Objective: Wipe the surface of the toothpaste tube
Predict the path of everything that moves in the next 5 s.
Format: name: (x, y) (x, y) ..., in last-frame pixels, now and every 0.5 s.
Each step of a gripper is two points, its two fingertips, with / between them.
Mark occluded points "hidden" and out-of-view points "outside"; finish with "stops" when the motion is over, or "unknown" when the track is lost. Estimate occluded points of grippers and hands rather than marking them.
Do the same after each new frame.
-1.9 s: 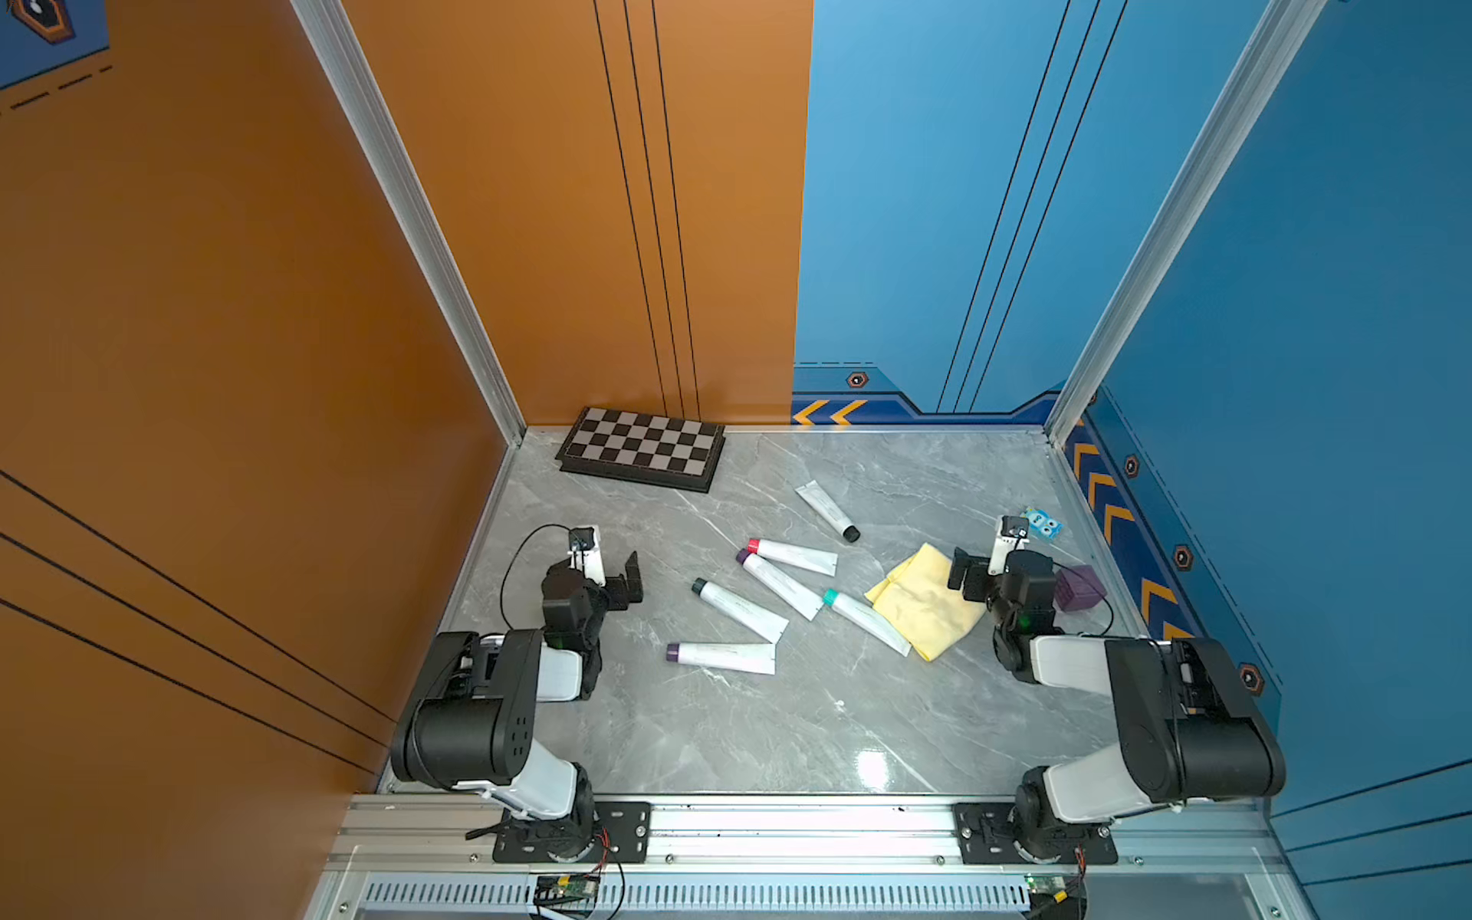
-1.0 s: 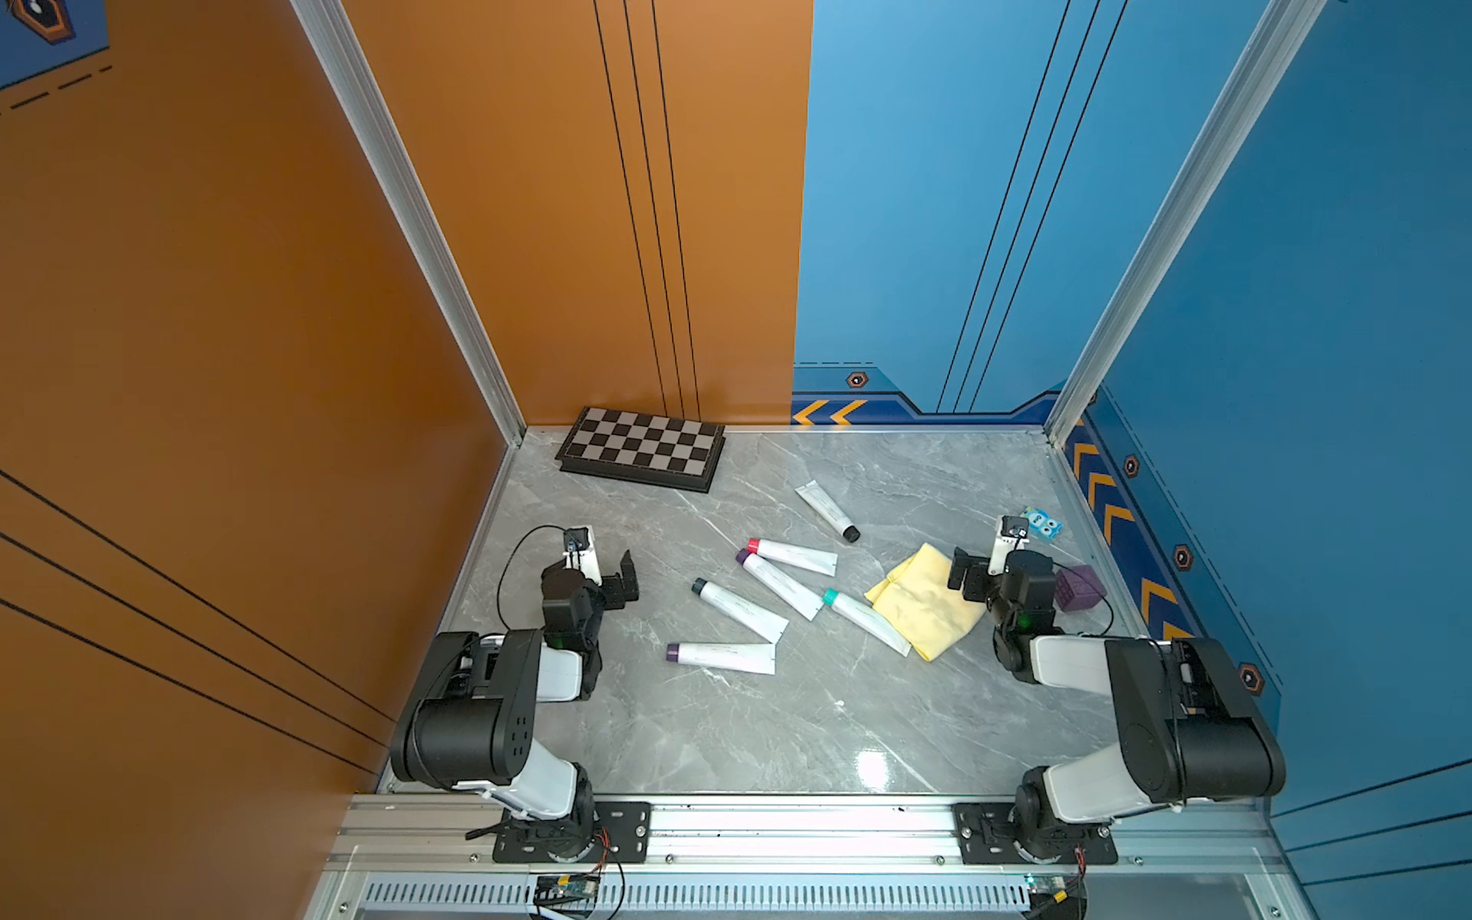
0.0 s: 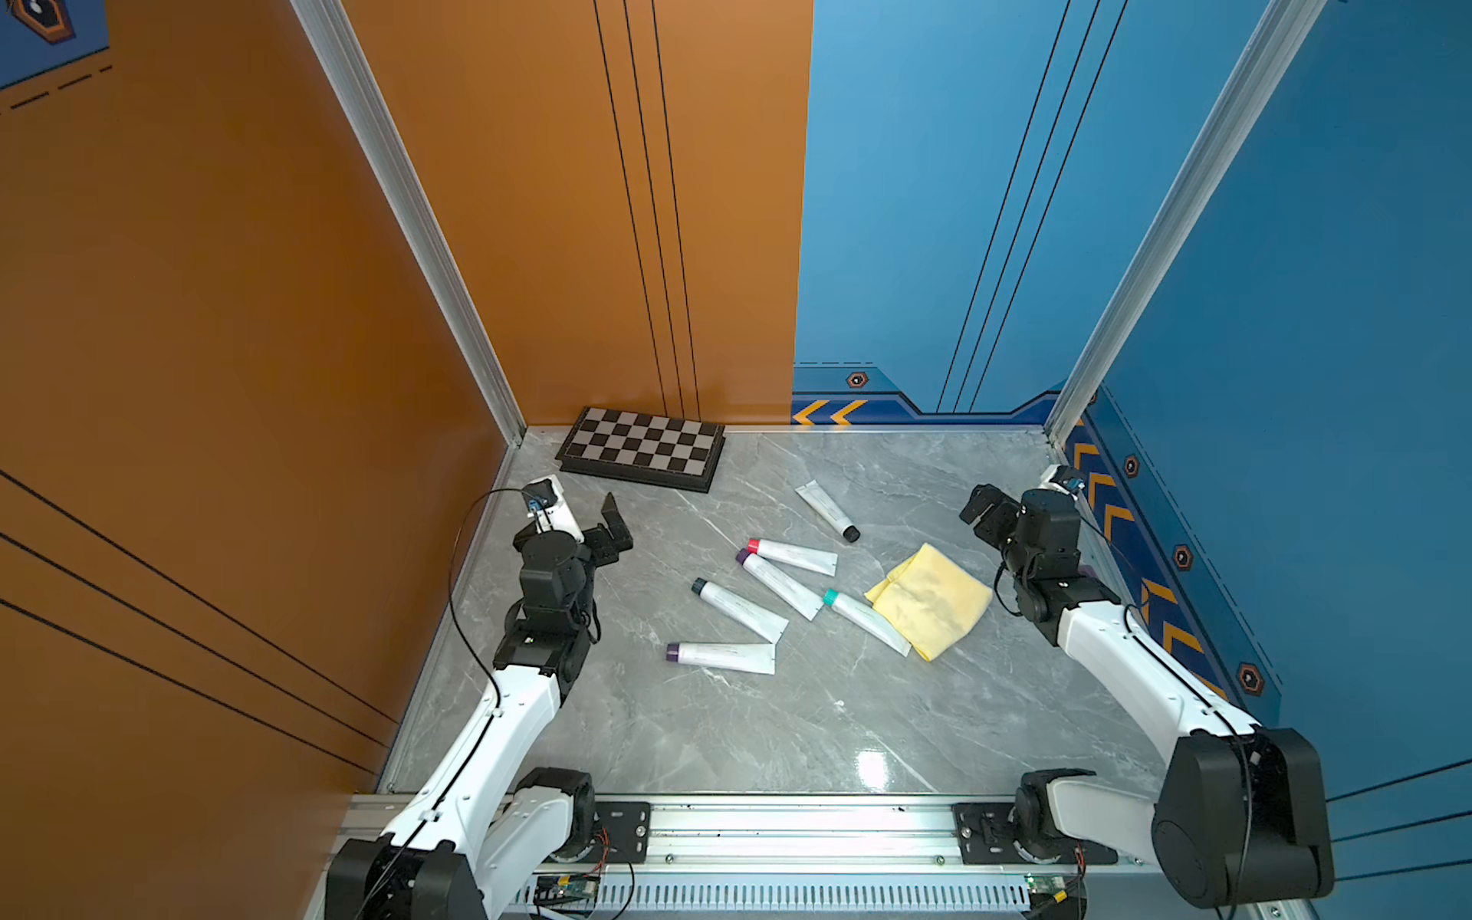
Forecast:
white toothpaste tube with purple cap: (722, 658) (722, 658) (722, 658) (722, 658) (722, 658) (722, 658) (739, 658) (757, 659) stops
robot's left gripper: (550, 514)/(611, 497) (589, 541)/(642, 524) (618, 551)/(668, 534) (666, 588)/(719, 582) (654, 648)/(710, 642) (665, 637)/(719, 634) (683, 653)/(736, 653) (711, 682)/(764, 689) (716, 674)/(770, 693) (734, 661)/(781, 694) (753, 658)/(786, 688)
robot's right gripper: (977, 489)/(1025, 519) (951, 512)/(1002, 541) (919, 514)/(975, 534) (892, 527)/(951, 539) (880, 540)/(941, 548) (879, 543)/(940, 549) stops

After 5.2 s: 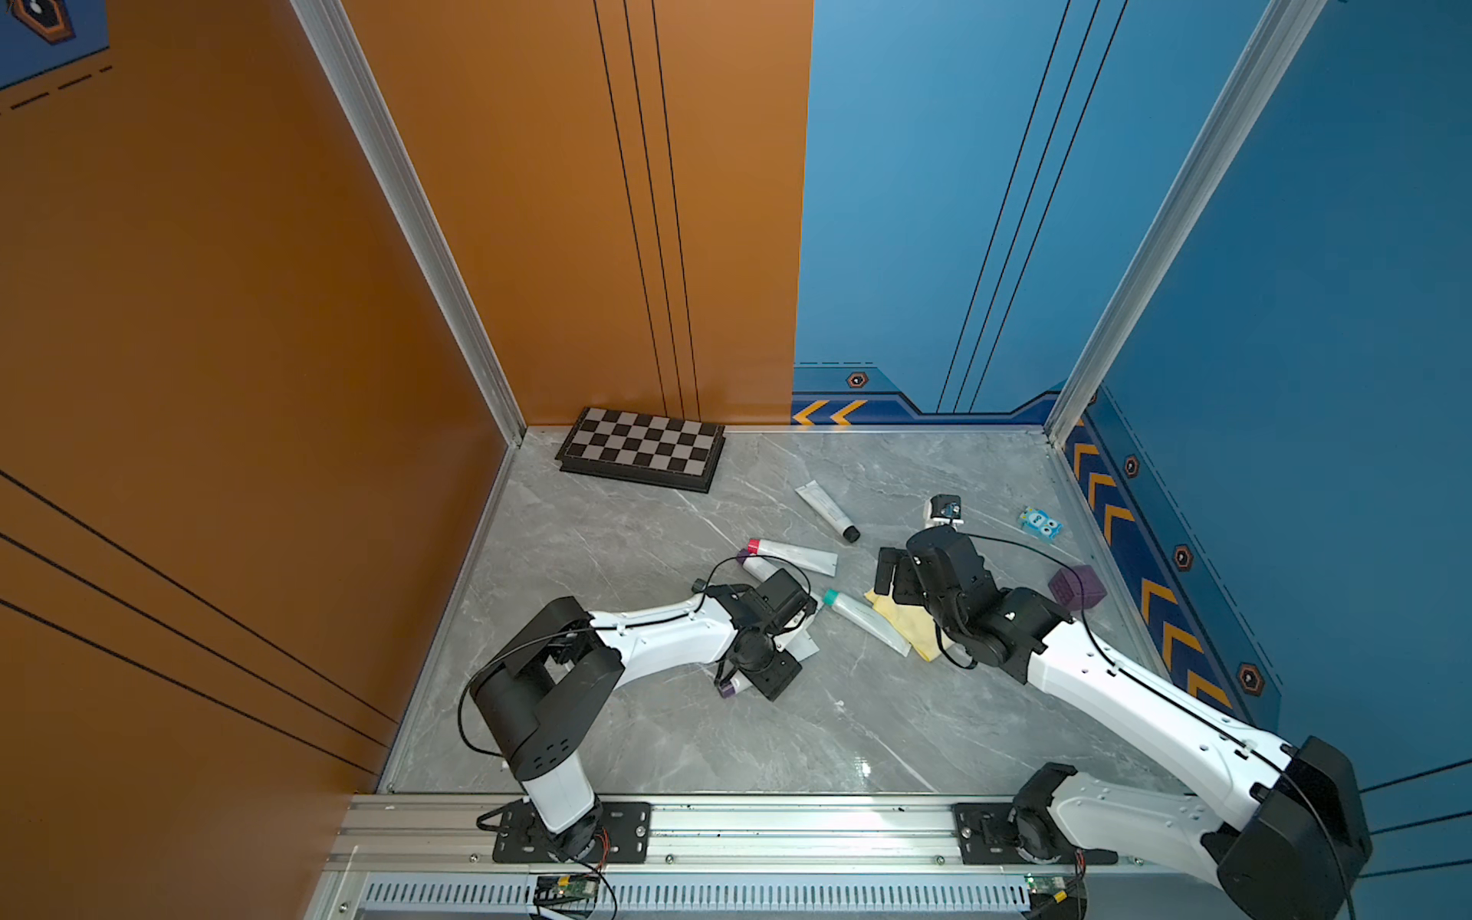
robot's left gripper: (758, 659)/(786, 686) (768, 663)/(788, 685) (745, 678)/(777, 711) (760, 682)/(770, 693) (761, 681)/(769, 689) (757, 677)/(768, 688) (728, 642)/(756, 661) (663, 633)/(699, 630) stops
robot's right gripper: (882, 554)/(944, 559) (882, 554)/(943, 559) (883, 554)/(945, 559) (883, 555)/(944, 560) (888, 552)/(948, 561) (898, 556)/(954, 571) (842, 592)/(896, 586) (758, 686)/(794, 640) (758, 700)/(785, 650) (748, 681)/(774, 640) (749, 677)/(770, 646)

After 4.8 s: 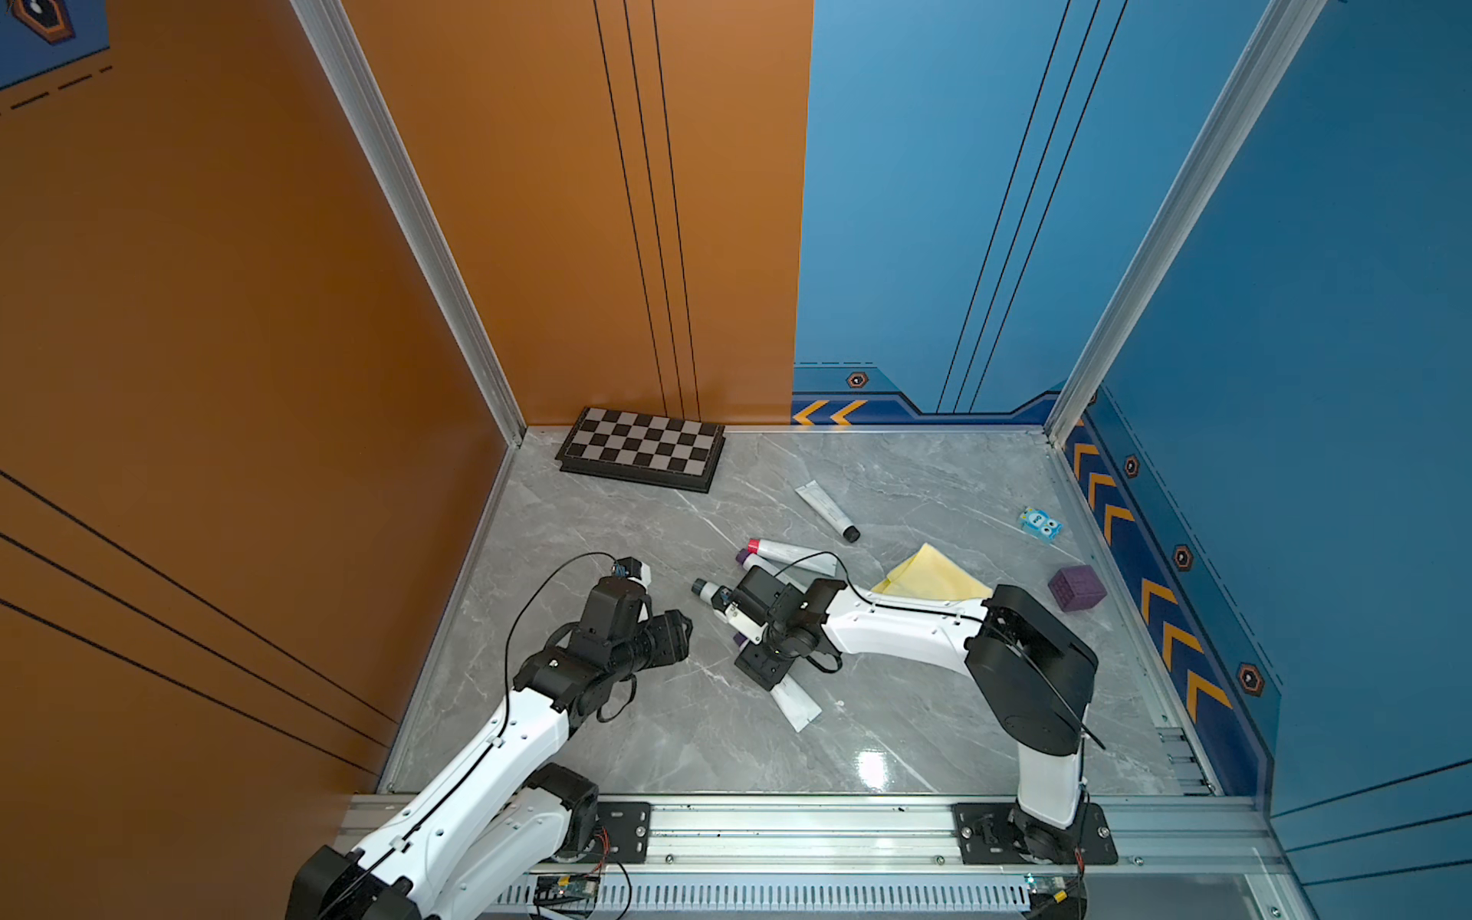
robot's left gripper: (655, 631)/(691, 625) (668, 633)/(703, 628) (706, 644)/(741, 643) (715, 653)/(749, 653) (718, 653)/(753, 654) (731, 671)/(763, 679) (738, 664)/(769, 683) (746, 671)/(767, 688) (754, 673)/(769, 685) (756, 673)/(770, 684) (766, 677)/(779, 688)
robot's right gripper: (748, 671)/(772, 637) (756, 685)/(778, 655) (781, 671)/(805, 644) (784, 669)/(809, 642) (791, 659)/(817, 634) (806, 627)/(835, 608) (840, 579)/(875, 569) (921, 552)/(956, 565) (973, 584)/(1001, 605) (979, 592)/(980, 593) (949, 550)/(950, 550)

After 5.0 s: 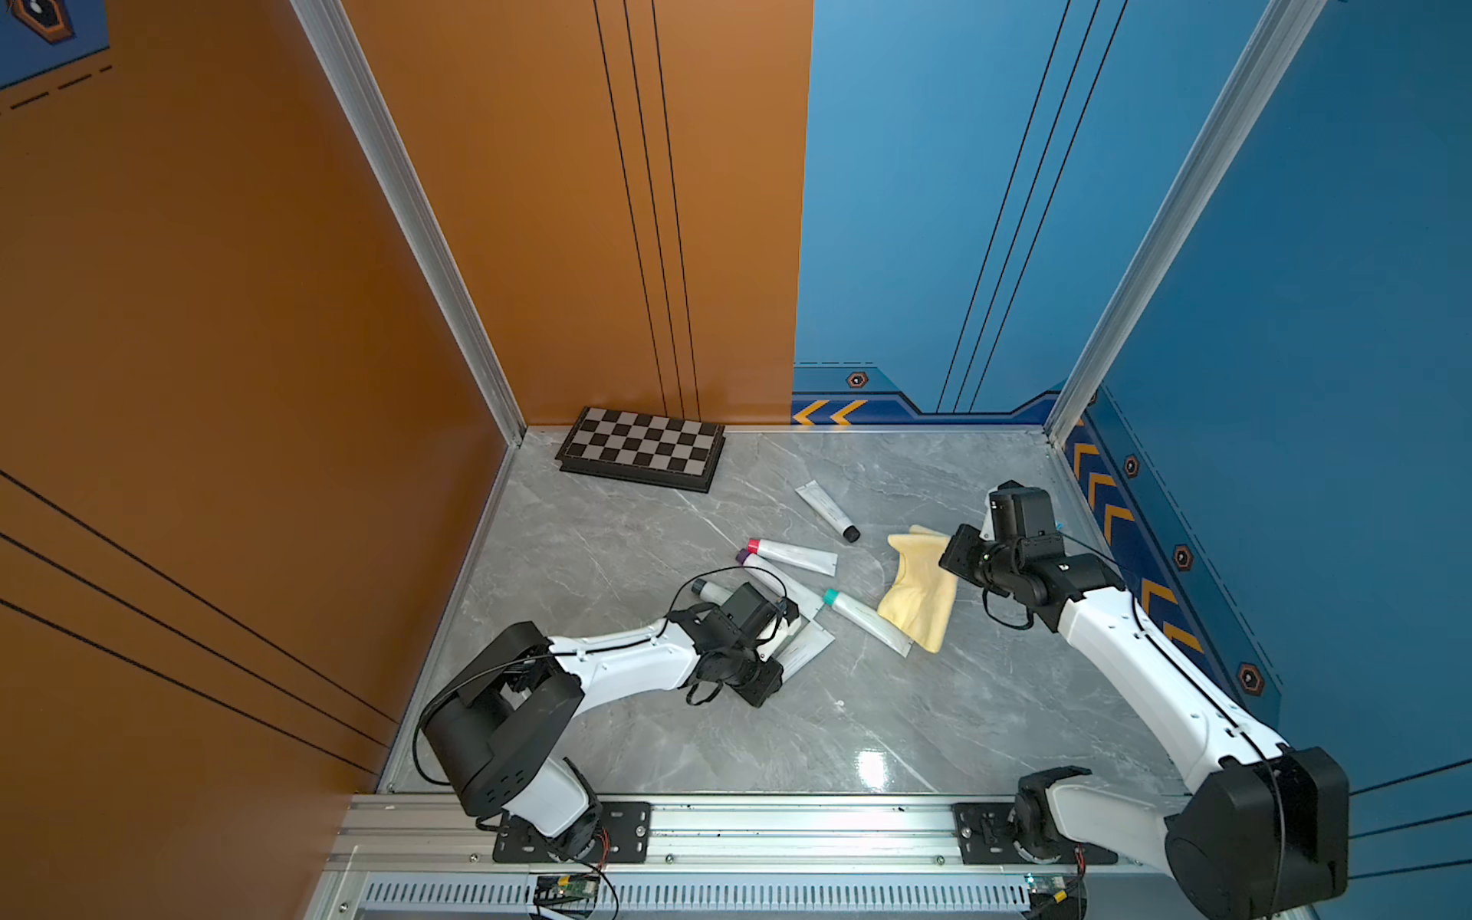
yellow cloth: (920, 586) (885, 603) (869, 614) (863, 614) (853, 621) (847, 628) (844, 637) stops
robot's left gripper: (766, 677)/(779, 688) (763, 669)/(796, 698) (731, 648)/(771, 669) (741, 648)/(781, 666) (750, 656)/(788, 676) (757, 658)/(794, 681) (758, 667)/(790, 691) (754, 669)/(783, 692) (765, 672)/(779, 685) stops
robot's right gripper: (949, 550)/(950, 550) (896, 569)/(897, 569) (869, 580)/(869, 580) (861, 576)/(862, 576) (837, 593)/(838, 593) (830, 598)/(831, 598) (823, 622)/(824, 622) (822, 623)/(822, 623) (824, 629)/(824, 629) (800, 643)/(801, 643) (794, 649)/(795, 649)

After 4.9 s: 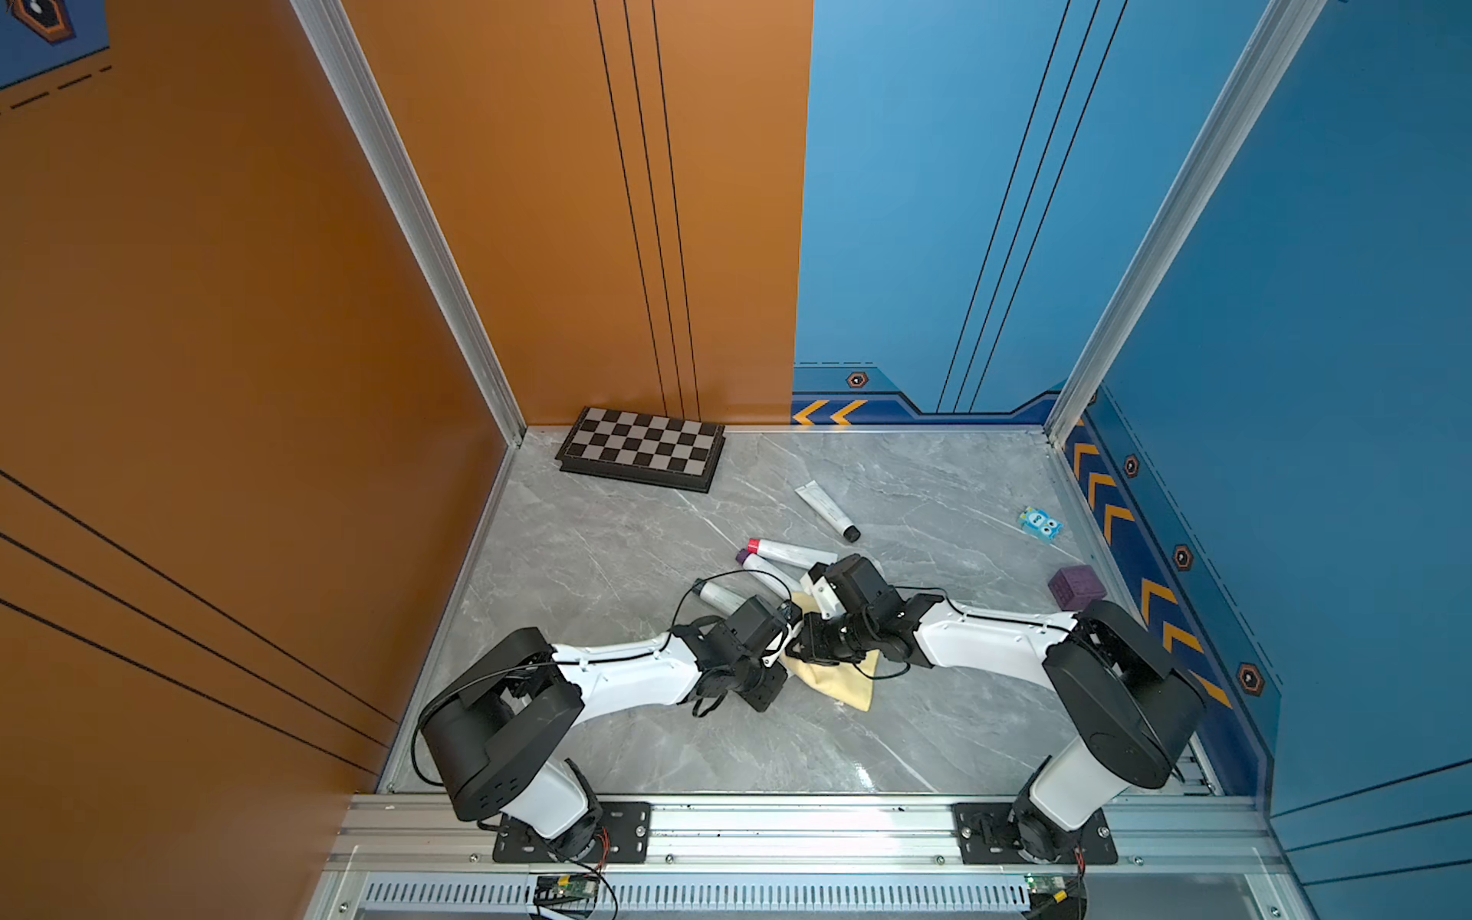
yellow cloth: (833, 651) (860, 628) (852, 629) (844, 630) (843, 629) (844, 628) (865, 623) (860, 627) stops
robot's right gripper: (788, 651)/(789, 651) (840, 638)/(841, 638) (818, 642)/(819, 642) (801, 638)/(802, 638) (823, 627)/(823, 627) (813, 633)/(814, 633) (837, 631)/(838, 631) (809, 639)/(809, 639) (836, 636)/(837, 636) (808, 640)/(809, 640) (835, 632)/(836, 632)

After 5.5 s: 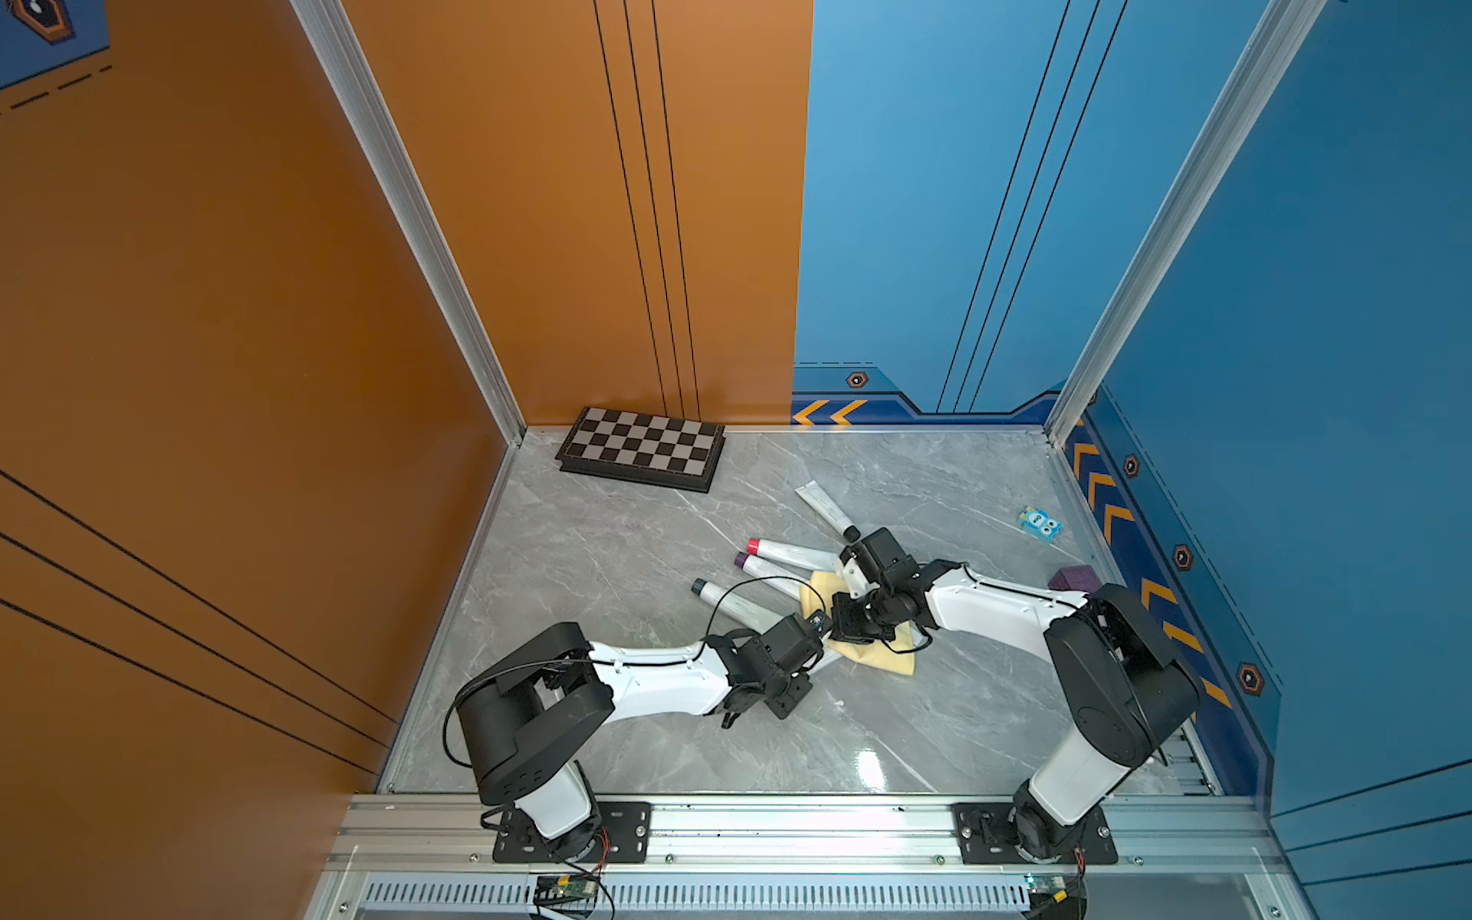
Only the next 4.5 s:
yellow cloth: (860, 621) (848, 621) (865, 616) (857, 622) (871, 622) (882, 624) (863, 637) (885, 614) (916, 593) (939, 579)
robot's left gripper: (786, 669)/(797, 682) (778, 668)/(790, 681) (789, 664)/(800, 677) (788, 664)/(800, 677) (788, 664)/(799, 677) (788, 664)/(800, 677) (787, 664)/(799, 677) (780, 663)/(792, 675) (778, 680)/(790, 693) (764, 694)/(792, 725)
robot's right gripper: (826, 635)/(827, 635) (812, 636)/(813, 636) (844, 633)/(845, 633) (830, 639)/(831, 639) (838, 636)/(839, 636) (861, 640)/(862, 640) (821, 645)/(822, 645) (873, 616)/(873, 616) (922, 569)/(922, 570) (962, 539)/(962, 539)

